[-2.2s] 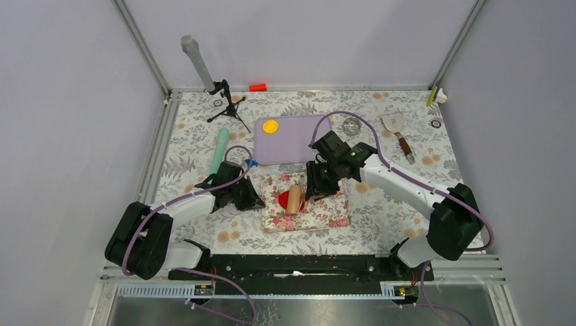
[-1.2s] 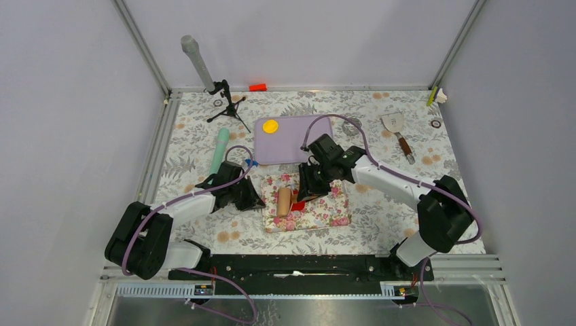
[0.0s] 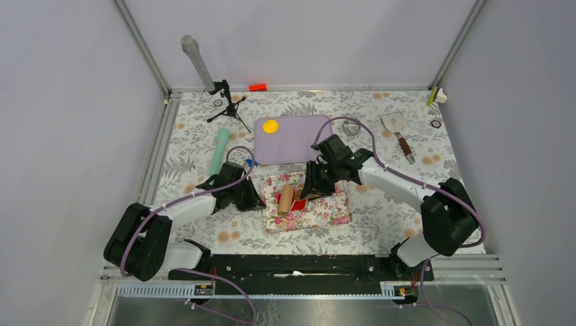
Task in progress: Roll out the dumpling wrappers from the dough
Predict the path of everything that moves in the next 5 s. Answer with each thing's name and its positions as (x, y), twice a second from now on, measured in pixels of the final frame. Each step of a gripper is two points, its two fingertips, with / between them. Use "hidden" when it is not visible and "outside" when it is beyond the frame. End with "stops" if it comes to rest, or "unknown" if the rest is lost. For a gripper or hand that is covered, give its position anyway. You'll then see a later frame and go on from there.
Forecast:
wooden dough roller: (295, 198) (295, 197) (304, 198) (302, 193) (299, 188) (311, 193) (317, 199) (317, 201) (317, 200) (318, 197) (320, 194)
red dough: (292, 200) (292, 199) (292, 199) (293, 200) (294, 201) (300, 212) (304, 214) (307, 212) (308, 210) (312, 196) (312, 194)
floral tray: (305, 201) (305, 200) (306, 200) (306, 201) (307, 202) (313, 213) (316, 218) (319, 217) (319, 215) (323, 204) (323, 202)
robot's left gripper: (265, 207)/(265, 206) (265, 206)/(265, 206) (265, 207)/(265, 207) (264, 211)/(265, 211) (266, 212)/(266, 212) (272, 222)/(272, 222) (277, 212)/(277, 211) (267, 207)/(280, 206) (269, 225)/(273, 225) (279, 205)/(280, 205) (269, 202)/(281, 204)
robot's right gripper: (303, 198)/(310, 199) (302, 196)/(309, 198) (312, 198)/(319, 200) (314, 193)/(321, 196) (300, 183)/(307, 185) (318, 196)/(325, 198) (325, 196)/(332, 193) (324, 200)/(329, 195) (324, 197)/(329, 191) (326, 196)/(331, 190) (328, 192)/(333, 187)

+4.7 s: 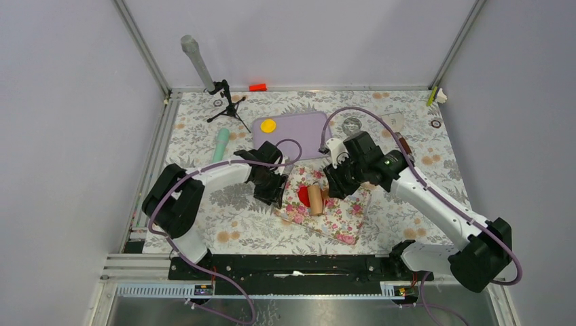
wooden dough roller: (321, 198) (318, 190) (317, 188) (318, 186) (311, 185) (305, 182) (299, 179) (314, 185) (316, 183) (311, 179) (319, 186)
floral tray: (323, 204) (323, 201) (322, 199) (321, 197) (320, 194) (320, 192) (320, 189) (321, 199) stops
robot's left gripper: (271, 204)/(280, 206) (272, 203)/(283, 204) (273, 206)/(281, 206) (274, 201)/(275, 201) (276, 202)/(276, 202) (275, 203)/(275, 203) (277, 202)/(277, 202) (276, 212)/(277, 212) stops
robot's right gripper: (330, 194)/(335, 189) (325, 185)/(331, 182) (323, 184)/(329, 181) (326, 182)/(332, 179) (318, 180)/(324, 177) (314, 181)/(320, 178) (308, 177)/(314, 176) (324, 181)/(331, 181) (325, 186)/(332, 188) (313, 178)/(320, 181) (324, 188)/(332, 191)

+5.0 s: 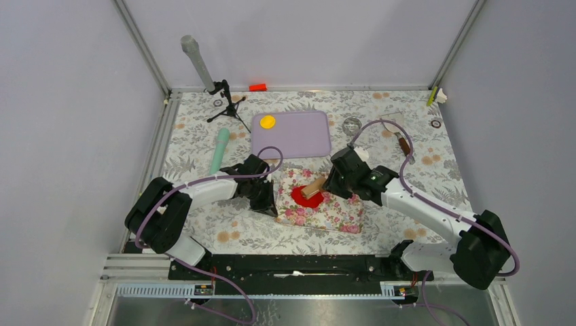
wooden dough roller: (320, 186) (315, 183) (316, 187) (315, 188) (316, 186) (317, 185) (314, 186) (314, 187) (319, 192) (311, 187) (306, 182)
robot's right gripper: (323, 187)/(331, 190) (318, 184)/(325, 187) (317, 194)/(324, 197) (317, 198)/(324, 199) (320, 204)/(328, 206) (323, 192)/(330, 193) (316, 189)/(323, 192) (321, 194)/(328, 197) (320, 194)/(327, 197) (313, 192)/(320, 194) (313, 189)/(319, 191)

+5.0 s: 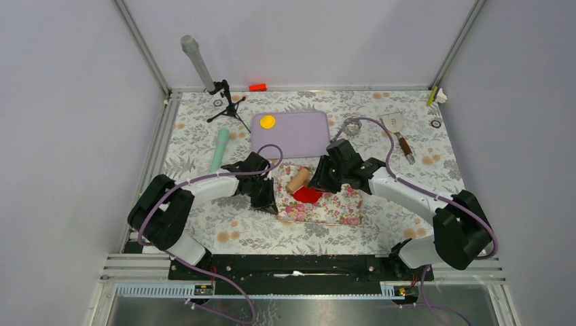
wooden dough roller: (306, 182) (318, 192) (320, 194) (312, 189) (315, 193) (313, 192) (306, 186) (308, 187) (313, 192) stops
robot's right gripper: (311, 187)/(317, 190) (323, 198)/(330, 200) (318, 196)/(325, 199) (313, 194)/(320, 197) (323, 204)/(330, 206) (315, 196)/(321, 199) (309, 191)/(316, 193) (320, 201)/(327, 203) (320, 201)/(326, 203) (310, 193)/(317, 195) (313, 196)/(320, 199)

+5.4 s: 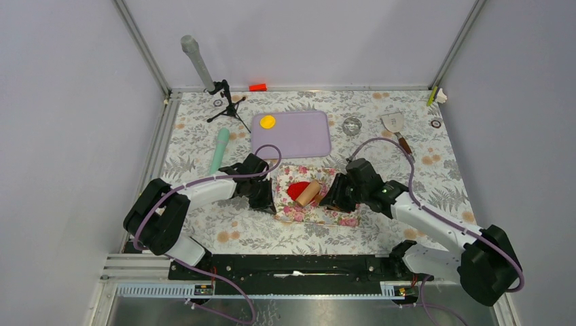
wooden dough roller: (316, 196) (318, 199) (309, 193) (305, 189) (311, 193) (314, 194) (315, 193) (301, 181) (304, 184) (321, 198) (339, 198)
red dough: (301, 193) (301, 193) (300, 192) (299, 191) (298, 191) (299, 192) (298, 192) (292, 186) (292, 188) (298, 195) (301, 197)
floral tray: (316, 195) (316, 195) (315, 193) (313, 192) (313, 192) (314, 194) (314, 194) (308, 185) (309, 187) (313, 198) (313, 202)
robot's right gripper: (322, 205)/(328, 208) (315, 199)/(321, 202) (314, 199)/(320, 202) (322, 207)/(329, 211) (316, 201)/(322, 204) (311, 193)/(317, 197) (322, 202)/(328, 206) (307, 187)/(313, 191) (309, 190)/(315, 193) (327, 208)/(333, 211) (346, 201)/(354, 203)

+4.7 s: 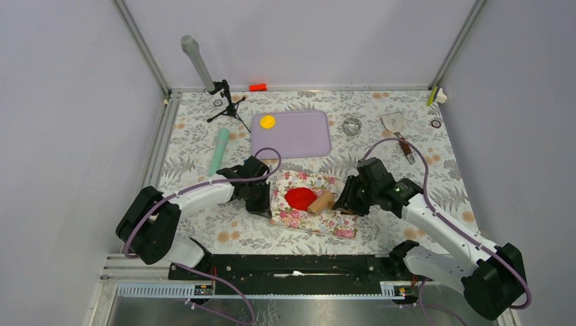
wooden dough roller: (328, 204) (329, 193) (315, 187) (309, 186) (307, 187) (302, 189) (304, 191) (307, 191) (310, 190) (307, 187) (297, 181)
floral tray: (314, 204) (313, 202) (311, 203) (309, 203) (309, 202) (310, 198) (310, 198) (310, 197) (310, 196) (309, 195) (306, 193)
robot's left gripper: (270, 216)/(270, 216) (261, 209)/(271, 209) (259, 211)/(270, 208) (264, 210)/(273, 208) stops
robot's right gripper: (335, 209)/(342, 212) (340, 189)/(347, 189) (321, 187)/(327, 184) (313, 185)/(320, 183) (314, 189)/(320, 189) (307, 194)/(314, 194) (317, 198)/(323, 198) (309, 194)/(315, 195) (314, 195)/(321, 197) (312, 191)/(319, 194) (299, 185)/(306, 188)

